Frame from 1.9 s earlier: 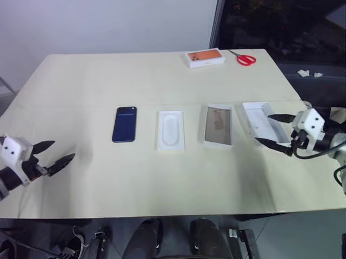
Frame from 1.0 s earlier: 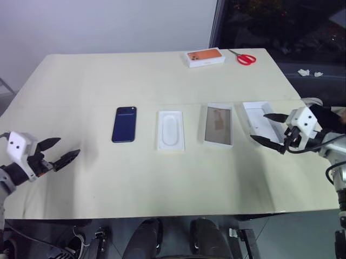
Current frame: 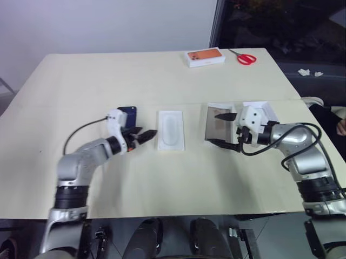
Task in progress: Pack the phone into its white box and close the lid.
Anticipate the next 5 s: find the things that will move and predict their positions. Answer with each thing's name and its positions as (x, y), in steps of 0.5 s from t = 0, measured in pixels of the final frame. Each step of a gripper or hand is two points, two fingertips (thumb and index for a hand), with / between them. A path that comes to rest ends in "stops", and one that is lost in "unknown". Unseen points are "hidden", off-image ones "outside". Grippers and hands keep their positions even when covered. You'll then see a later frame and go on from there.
white insert tray: (171, 131) (175, 131) (178, 130) (175, 127) (171, 116) (172, 113) (176, 130) (176, 139) stops
white box base with brown interior: (219, 126) (223, 126) (224, 126) (223, 126) (210, 129) (187, 136) (179, 141) (177, 142) stops
left gripper: (143, 128)/(157, 131) (167, 126)/(169, 131) (173, 130)/(171, 133) (166, 131)/(165, 133) (162, 120)/(160, 122) (163, 117)/(161, 120) (167, 132)/(164, 135) (172, 134)/(168, 138) (156, 124)/(152, 129) (145, 126)/(140, 134) (125, 121)/(122, 129)
right gripper: (214, 117)/(207, 139) (213, 115)/(205, 138) (214, 114)/(206, 137) (213, 129)/(208, 148) (201, 145)/(198, 154) (186, 152)/(183, 159) (199, 151)/(198, 165) (201, 143)/(199, 159) (181, 131)/(181, 135) (176, 138)/(176, 140) (171, 129)/(171, 131)
human hand: (337, 126)/(339, 134) (342, 130)/(343, 136) (342, 130)/(343, 136) (339, 126)/(340, 133) (337, 123)/(339, 131) (337, 121)/(338, 130) (336, 120)/(334, 128) (334, 120)/(333, 126) (327, 117)/(330, 122) (330, 118)/(330, 124) (331, 118)/(331, 124)

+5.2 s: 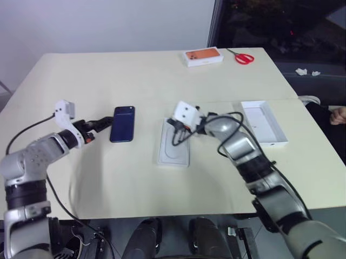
dark blue phone: (123, 124) (125, 124) (127, 124) (136, 126) (140, 127) (142, 129) (143, 130) (143, 126) (140, 127) (137, 128) (136, 128)
left gripper: (115, 117)/(112, 122) (115, 114)/(113, 117) (127, 116)/(125, 119) (135, 118)/(132, 122) (139, 120)/(135, 124) (141, 123)/(137, 127) (141, 124)/(137, 129) (147, 126)/(144, 132) (144, 130)/(141, 135) (141, 139)/(137, 142) (139, 138)/(136, 142)
right gripper: (167, 120)/(167, 122) (135, 127)/(134, 133) (137, 126)/(136, 133) (144, 122)/(142, 131) (150, 123)/(147, 132) (150, 126)/(147, 135) (152, 128)/(149, 137) (151, 129)/(149, 139) stops
human hand: (331, 117)/(331, 124) (332, 118)/(330, 125) (332, 117)/(334, 128) (334, 128)/(342, 137) (335, 128)/(340, 140) (339, 127)/(344, 134) outside outside outside outside outside

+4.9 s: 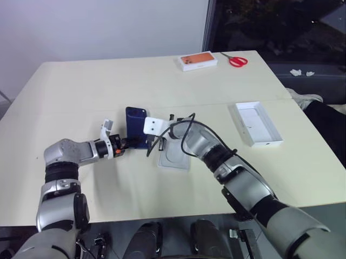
dark blue phone: (137, 128) (128, 127) (130, 129) (133, 130) (137, 128) (143, 128) (153, 134) (167, 139) (169, 141) (171, 142) (176, 143)
white insert tray: (175, 145) (177, 145) (177, 144) (177, 143) (173, 142) (168, 141) (169, 141) (170, 141) (169, 141) (171, 142) (176, 143)
white box base with brown interior: (175, 146) (177, 146) (177, 145) (177, 144) (173, 143) (168, 142) (169, 142) (170, 142) (169, 142) (171, 143) (176, 144)
white box lid with blue phone picture: (258, 124) (261, 123) (261, 123) (262, 124) (262, 124) (262, 124) (264, 125) (264, 125) (264, 125) (266, 126) (269, 127)
left gripper: (141, 139)/(137, 142) (134, 138)/(131, 141) (135, 141)/(132, 144) (138, 141)/(136, 145) (142, 140)/(140, 144) (148, 141)/(145, 145) (156, 145)/(153, 149) (164, 141)/(160, 147) (156, 139)/(150, 146) (153, 137)/(149, 142) (161, 141)/(159, 145)
right gripper: (149, 131)/(146, 141) (163, 130)/(160, 141) (175, 150)/(174, 163) (174, 159)/(174, 170) (170, 160)/(170, 167) (172, 153)/(171, 164) (189, 140)/(186, 160) (188, 135)/(184, 157) (187, 130)/(182, 151) (189, 130)/(185, 145) (192, 140)/(191, 146)

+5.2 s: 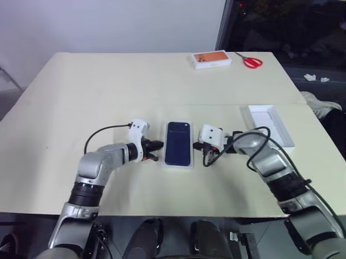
dark blue phone: (178, 144) (192, 147) (197, 149) (194, 148) stops
white insert tray: (178, 143) (192, 147) (198, 148) (195, 148) stops
white box base with brown interior: (178, 144) (192, 148) (198, 150) (195, 149) stops
white box lid with blue phone picture: (270, 128) (274, 130) (272, 129) (269, 126) (270, 126) (262, 124) (218, 111) (175, 98) (166, 115) (169, 135) (176, 139)
left gripper: (164, 143)/(163, 146) (177, 147)/(176, 149) (171, 144)/(176, 149) (150, 135)/(163, 145) (149, 133)/(161, 143) (150, 131)/(163, 141) (144, 125)/(157, 134) (137, 119)/(151, 126) (148, 126)/(157, 131) (161, 136)/(163, 138) (167, 137)/(168, 139)
right gripper: (193, 144)/(193, 147) (207, 147)/(207, 149) (223, 138)/(219, 146) (241, 126)/(234, 138) (245, 134)/(245, 136) (238, 131)/(239, 133) (206, 122)/(208, 124) (174, 113)/(176, 115) (167, 122)/(171, 127) (174, 131)/(179, 137) (187, 132)/(192, 138)

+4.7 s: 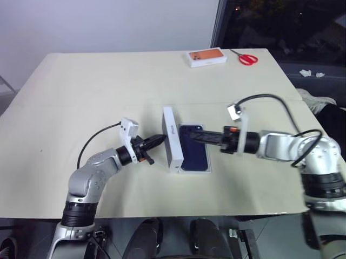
white box lid with blue phone picture: (172, 139) (178, 139) (183, 139) (187, 139) (187, 141) (187, 142) (185, 143) (184, 145) (185, 146) (189, 144) (193, 144)
left gripper: (165, 135)/(167, 137) (168, 139)/(168, 141) (170, 142)/(170, 144) (173, 145)/(174, 147) (173, 147)/(174, 149) (169, 146)/(170, 148) (171, 147)/(171, 149) (166, 148)/(167, 149) (167, 150)/(167, 152) (172, 151)/(172, 153) (174, 148)/(175, 150)
right gripper: (184, 132)/(190, 139) (189, 131)/(193, 137) (194, 131)/(196, 135) (198, 133)/(198, 135) (204, 139)/(204, 141) (207, 134)/(207, 136) (205, 138)/(205, 141) (206, 136)/(206, 138) (203, 136)/(203, 138) (204, 138)/(204, 140) (208, 137)/(208, 139)

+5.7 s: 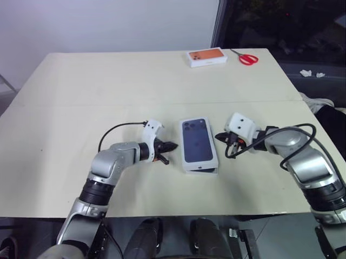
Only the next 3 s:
white box lid with blue phone picture: (198, 144) (199, 145) (204, 146) (204, 148) stops
left gripper: (177, 145)/(178, 146) (181, 146)/(181, 148) (186, 146)/(186, 148) (189, 139)/(189, 141) (195, 133)/(194, 135) (175, 143)/(180, 149) (146, 128)/(159, 140)
right gripper: (215, 135)/(215, 138) (214, 136)/(214, 138) (219, 141)/(219, 143) (218, 134)/(218, 136) (216, 136)/(216, 138) (214, 144)/(210, 153) (214, 120)/(205, 139)

